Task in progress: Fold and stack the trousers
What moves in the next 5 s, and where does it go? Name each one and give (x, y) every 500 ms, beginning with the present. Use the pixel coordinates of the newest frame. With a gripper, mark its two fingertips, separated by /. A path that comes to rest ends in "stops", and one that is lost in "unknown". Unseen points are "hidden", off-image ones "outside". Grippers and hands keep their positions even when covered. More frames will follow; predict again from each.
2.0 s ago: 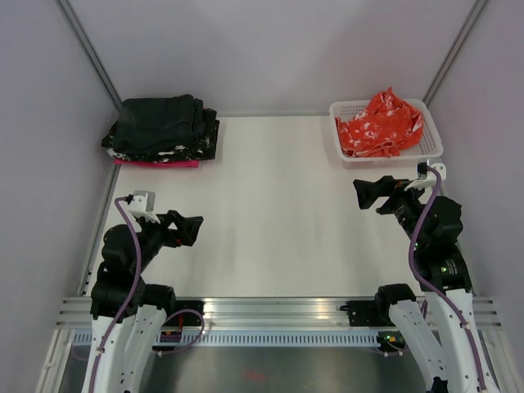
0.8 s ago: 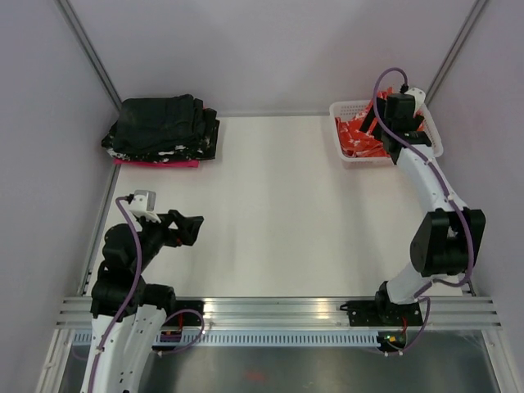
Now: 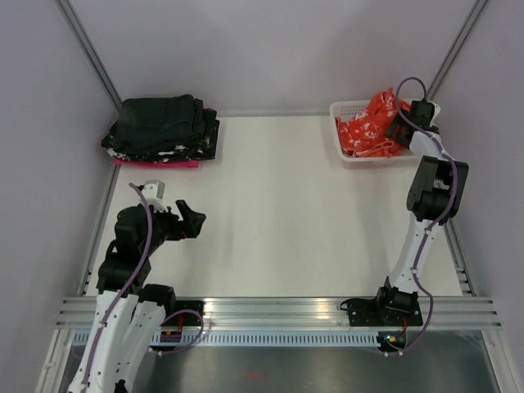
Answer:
red and white trousers: (379, 128) (374, 125) (385, 96) (346, 125) (293, 233) (291, 236) (291, 236) (291, 236) (298, 236) (292, 230) (235, 178)
robot's left gripper: (180, 216)/(204, 215) (182, 217)/(206, 216) (182, 217)/(206, 216) (178, 215)/(203, 215) (178, 215)/(202, 215) (209, 209)/(229, 210) (238, 218)/(262, 222) (243, 221)/(266, 225) (278, 213)/(302, 224) (270, 217)/(271, 217) (237, 156)/(239, 157)
robot's right gripper: (391, 136)/(412, 147) (393, 135)/(393, 135) (394, 63)/(394, 63) (357, 94)/(357, 94) (279, 214)/(282, 214) (294, 152)/(318, 153) (343, 176)/(366, 183) (336, 146)/(356, 153) (345, 162)/(369, 169) (351, 202)/(374, 210) (336, 206)/(355, 212)

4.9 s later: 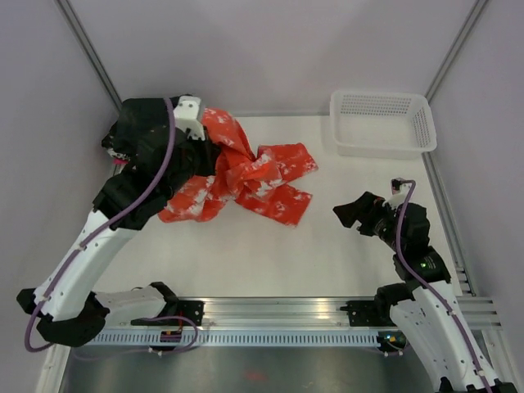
red and white trousers: (231, 175) (273, 206) (274, 205) (276, 201) (242, 190) (309, 227) (310, 231) (310, 231) (313, 230) (297, 195) (275, 195)
robot's left gripper: (222, 150)/(222, 150) (246, 200)/(274, 212) (219, 241)/(242, 241) (238, 221)/(238, 221) (261, 135)/(261, 135) (369, 207)/(394, 225) (231, 141)/(257, 136) (217, 185)/(238, 180) (239, 186)/(239, 186) (195, 147)/(195, 147) (138, 164)/(138, 164)
robot's right gripper: (335, 208)/(353, 213) (356, 186)/(380, 196) (326, 206)/(349, 212) (310, 183)/(330, 187) (347, 152)/(368, 162) (441, 151)/(470, 174) (372, 189)/(395, 205) (352, 238)/(372, 254) (351, 236)/(362, 244) (364, 186)/(364, 186) (364, 166)/(364, 166)

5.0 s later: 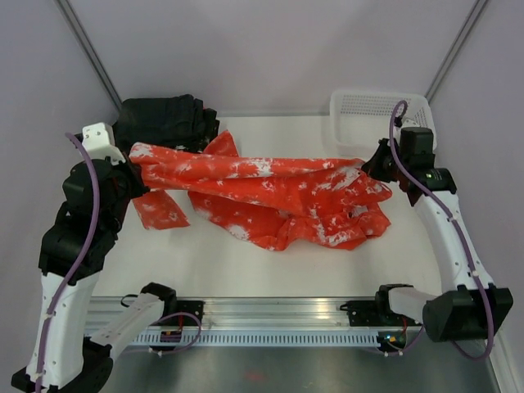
red and white trousers: (273, 195) (288, 192) (311, 184) (313, 186) (314, 186) (314, 186) (308, 191) (300, 197) (300, 197) (298, 198) (281, 202)
robot's left gripper: (137, 165)/(137, 165) (172, 143)/(172, 143) (197, 140)/(197, 140) (184, 186)/(212, 184) (203, 227)/(223, 217) (217, 208)/(218, 207) (195, 214)/(195, 214) (172, 231)/(195, 213) (161, 212)/(183, 194) (183, 231)/(197, 220) (147, 197)/(149, 196)
robot's right gripper: (365, 167)/(365, 167) (386, 187)/(386, 187) (397, 150)/(397, 150) (377, 157)/(402, 167) (367, 199)/(390, 213) (368, 210)/(387, 229) (372, 215)/(391, 234) (371, 217)/(391, 235) (384, 235)/(384, 235) (417, 218)/(418, 218) (377, 214)/(389, 230)

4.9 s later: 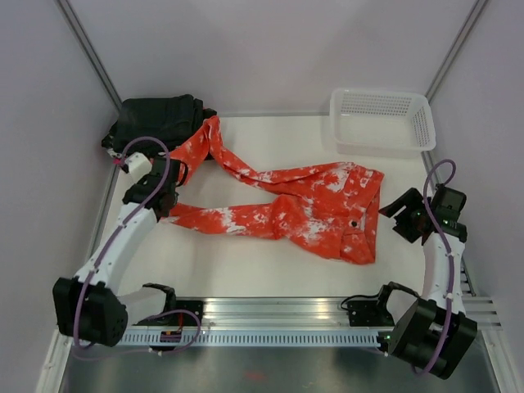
red and white trousers: (282, 201) (268, 207) (258, 210) (268, 209) (295, 207) (309, 209) stops
robot's left gripper: (159, 200)/(159, 200) (132, 213)/(159, 200) (146, 201)/(174, 189) (158, 212)/(184, 200) (162, 210)/(188, 198) (170, 201)/(188, 182) (189, 202)/(194, 180) (190, 188)/(191, 170) (190, 183)/(190, 172) (185, 173)/(186, 165) (200, 161)/(205, 145)
robot's right gripper: (380, 210)/(393, 226) (348, 223)/(363, 234) (335, 247)/(349, 253) (366, 232)/(366, 232) (418, 240)/(418, 240) (401, 173)/(421, 192) (390, 175)/(410, 193) (386, 180)/(405, 198) (381, 190)/(400, 208) (380, 193)/(399, 211) (378, 197)/(396, 214)

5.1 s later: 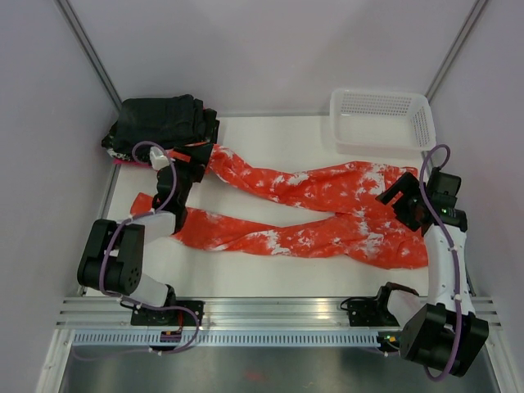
red and white trousers: (307, 210) (306, 209) (305, 209) (303, 209) (296, 214) (296, 220) (296, 220) (295, 220) (292, 222) (291, 219) (299, 218)
robot's left gripper: (206, 158)/(211, 143) (212, 177)/(223, 158) (209, 191)/(220, 173) (210, 175)/(210, 175) (190, 198)/(190, 198) (176, 223)/(193, 202) (150, 191)/(160, 178) (156, 196)/(158, 192) (137, 214)/(137, 213) (134, 212)/(134, 212) (139, 207)/(139, 207)
robot's right gripper: (378, 198)/(396, 215) (376, 200)/(395, 217) (376, 201)/(394, 219) (380, 207)/(396, 223) (392, 229)/(392, 229) (401, 227)/(403, 230) (395, 182)/(405, 191) (390, 187)/(400, 197) (385, 193)/(394, 203) (390, 196)/(391, 197) (413, 206)/(414, 207)

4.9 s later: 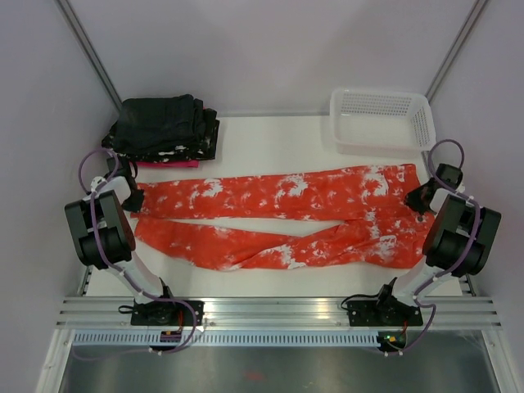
robot's left gripper: (138, 209)/(138, 209) (140, 200)/(140, 200) (133, 204)/(144, 183) (135, 234)/(148, 210) (149, 238)/(154, 228) (125, 234)/(125, 234) (129, 240)/(140, 218) (228, 236)/(248, 237) (242, 248)/(259, 259) (247, 263)/(250, 265) (259, 234)/(259, 234)
robot's right gripper: (408, 202)/(408, 203) (408, 202)/(410, 204) (400, 184)/(412, 198) (386, 179)/(402, 194) (379, 195)/(394, 210) (375, 198)/(390, 214) (374, 198)/(389, 213) (373, 200)/(389, 215) (375, 200)/(391, 215) (374, 203)/(390, 218) (373, 206)/(390, 221)

